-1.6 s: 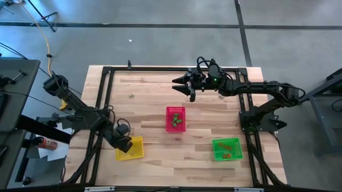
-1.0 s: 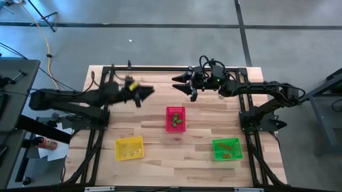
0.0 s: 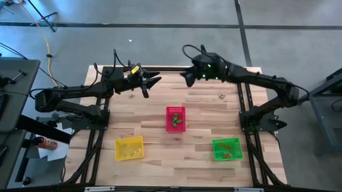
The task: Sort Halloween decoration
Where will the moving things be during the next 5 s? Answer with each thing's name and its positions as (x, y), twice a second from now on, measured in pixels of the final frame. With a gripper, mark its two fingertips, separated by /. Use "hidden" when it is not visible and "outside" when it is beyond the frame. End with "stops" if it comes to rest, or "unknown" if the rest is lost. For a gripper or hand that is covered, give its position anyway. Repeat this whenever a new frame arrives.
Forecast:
small translucent Halloween ring: (221, 96) (221, 96) (221, 96) (221, 96) (221, 96) (221, 96) (221, 96) hidden hidden hidden (182, 89)
robot's right gripper: (180, 74)/(184, 70) (212, 89)/(218, 87) (216, 95)/(222, 94) (215, 96)/(221, 96) (215, 96)/(221, 96) (217, 96)/(221, 96) (219, 96)/(220, 96) (215, 91)/(216, 91) (191, 75)/(191, 75) (184, 84)/(184, 83) (183, 89)/(183, 88)

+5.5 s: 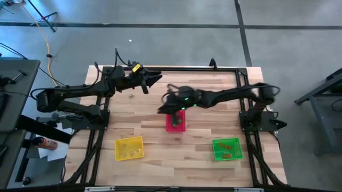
small translucent Halloween ring: (157, 113) (146, 132) (137, 148) (138, 153) stops
robot's left gripper: (161, 73)/(162, 75) (161, 69)/(161, 72) (161, 69)/(161, 72) (161, 69)/(161, 72) (157, 63)/(158, 65) (156, 61)/(157, 63) (157, 62)/(158, 65) (168, 84)/(168, 89) (169, 88)/(169, 93) (165, 76)/(167, 79) (135, 88)/(139, 91)
robot's right gripper: (158, 112)/(158, 111) (142, 135)/(142, 134) (138, 145)/(137, 144) (138, 147)/(136, 141) (150, 127)/(147, 120) (180, 114)/(178, 108) (196, 108)/(197, 103) (190, 84)/(190, 78) (190, 88)/(189, 81) (189, 84)/(190, 78) (189, 84)/(190, 78)

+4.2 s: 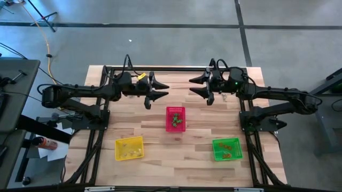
small translucent Halloween ring: (132, 96) (132, 96) (132, 96) (132, 96) (132, 96) hidden (161, 75) (174, 85) (176, 82) (159, 108) hidden
robot's left gripper: (169, 88)/(169, 93) (150, 76)/(153, 78) (133, 91)/(137, 94) (132, 94)/(134, 97) (132, 95)/(133, 96) (137, 90)/(137, 90) (159, 73)/(159, 74) (173, 83)/(173, 84) (175, 81)/(175, 81) (159, 107)/(159, 107) (131, 142)/(131, 143)
robot's right gripper: (190, 88)/(189, 81) (189, 83)/(190, 77) (189, 82)/(191, 77) (186, 83)/(188, 79) (186, 84)/(188, 79) (186, 84)/(188, 80) (186, 82)/(187, 77) (186, 86)/(186, 79) stops

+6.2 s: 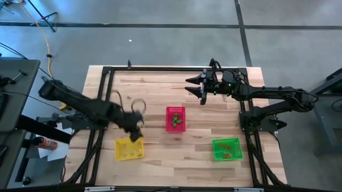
small translucent Halloween ring: (224, 96) (224, 96) (224, 96) (224, 96) (224, 96) (224, 96) (224, 96) (224, 96) (224, 96) (221, 93) (194, 85)
robot's left gripper: (140, 133)/(142, 136) (160, 78)/(162, 83) (175, 86)/(175, 90) (175, 85)/(175, 89) (175, 84)/(175, 89) (175, 84)/(175, 88) (175, 83)/(175, 88) (175, 83)/(175, 88) (175, 83)/(175, 87) (175, 83)/(175, 86) (174, 78)/(174, 82)
robot's right gripper: (185, 87)/(186, 81) (186, 84)/(186, 77) (185, 85)/(186, 78) (185, 86)/(186, 79) (205, 86)/(211, 84) (219, 99)/(225, 96) (218, 93)/(224, 90) (220, 98)/(225, 95) (222, 98)/(223, 97) (219, 95)/(219, 94) (193, 83)/(194, 83)

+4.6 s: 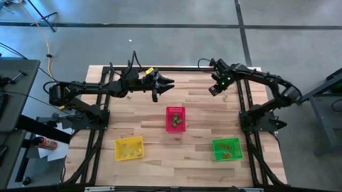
small translucent Halloween ring: (221, 92) (187, 83) (181, 86) (176, 89) (172, 92) (171, 92) (172, 91) (173, 89) (174, 88) (169, 87) (152, 97)
robot's left gripper: (174, 82)/(175, 85) (174, 78)/(174, 82) (175, 84)/(175, 89) (176, 87)/(177, 93) (176, 88)/(177, 94) (176, 89)/(177, 94) (176, 89)/(176, 91) (176, 88)/(176, 90) (175, 87)/(175, 88) (172, 87)/(172, 88) (148, 88)/(148, 89)
robot's right gripper: (215, 93)/(216, 92) (188, 82)/(188, 82) (180, 86)/(180, 86) (178, 89)/(178, 88) (174, 92)/(174, 91) (172, 92)/(172, 91) (172, 93)/(172, 92) (172, 90)/(172, 88) (174, 84)/(175, 81) (176, 79)/(176, 76) (178, 73)/(178, 70)

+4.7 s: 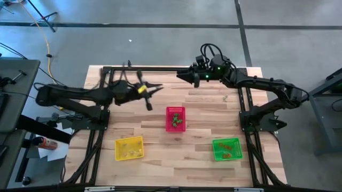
small translucent Halloween ring: (163, 86) (144, 103) hidden hidden hidden hidden (131, 153) stops
robot's left gripper: (163, 85)/(163, 86) (144, 103)/(144, 104) (126, 146)/(126, 147) (131, 145)/(131, 146) (132, 145)/(132, 149) (145, 115)/(147, 122) (162, 69)/(164, 76) (167, 71)/(168, 78) (166, 69)/(168, 75) stops
robot's right gripper: (177, 76)/(177, 73) (178, 73)/(178, 69) (179, 71)/(180, 67) (179, 72)/(180, 69) (179, 73)/(181, 70) (179, 74)/(180, 71) (179, 79)/(178, 74) (180, 80)/(178, 75) (199, 79)/(203, 76) (222, 94)/(228, 94) (223, 96)/(229, 97)

